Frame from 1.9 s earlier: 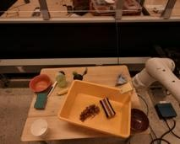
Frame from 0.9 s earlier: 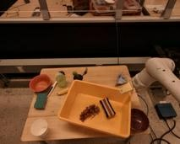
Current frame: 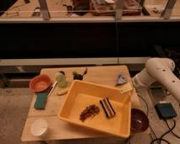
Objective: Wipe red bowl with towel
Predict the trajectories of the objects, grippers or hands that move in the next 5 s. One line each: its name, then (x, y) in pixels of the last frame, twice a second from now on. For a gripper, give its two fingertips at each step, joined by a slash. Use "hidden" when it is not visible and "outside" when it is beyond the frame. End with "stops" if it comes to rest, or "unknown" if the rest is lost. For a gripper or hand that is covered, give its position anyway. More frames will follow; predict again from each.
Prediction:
robot's right gripper: (136, 90)/(121, 94) (136, 90)/(121, 94) (138, 87)/(122, 89) (139, 76)/(121, 75) (138, 76)/(120, 73) (134, 74)/(116, 69) (133, 74)/(116, 69) (127, 74)/(112, 70) (126, 75)/(111, 72) (127, 76)/(112, 73) (126, 77)/(112, 73)

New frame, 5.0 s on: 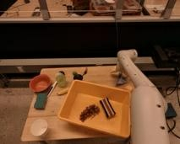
blue-grey towel: (121, 80) (121, 81) (118, 80) (115, 73) (111, 67) (107, 66) (99, 66) (79, 65) (59, 65) (51, 65) (48, 67)
robot's right gripper: (126, 77)/(112, 73) (121, 77)/(115, 75) (118, 74)/(117, 74) (116, 66)/(116, 66) (109, 62)/(108, 61) (108, 62)/(107, 61) (100, 60)/(99, 59) (79, 57)/(78, 57) (59, 56)/(58, 56) (51, 57)/(50, 57) (48, 58)/(47, 58)

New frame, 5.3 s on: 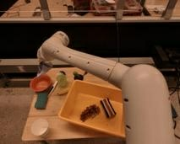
blue-grey towel: (44, 68) (45, 74) (44, 77) (41, 80) (38, 82) (39, 83) (42, 83) (41, 79) (34, 79) (32, 84) (36, 85)
robot's right gripper: (43, 60)/(41, 60) (46, 66)/(44, 66) (42, 70)/(41, 70) (42, 70)/(41, 71) (34, 74)/(33, 74) (38, 77)/(37, 77) (41, 77)/(40, 77) (41, 71)/(40, 71) (31, 71)/(30, 71) (28, 76)/(27, 76) (34, 80)/(33, 81)

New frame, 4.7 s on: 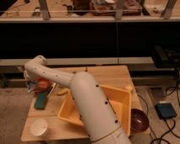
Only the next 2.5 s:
blue-grey towel: (32, 86) (39, 85) (43, 83) (41, 81) (40, 84) (39, 87)
robot's right gripper: (29, 79)/(28, 79) (39, 80)/(38, 81) (45, 75)/(44, 75) (35, 71)/(34, 71) (29, 74)/(28, 74) (35, 81)/(34, 81)

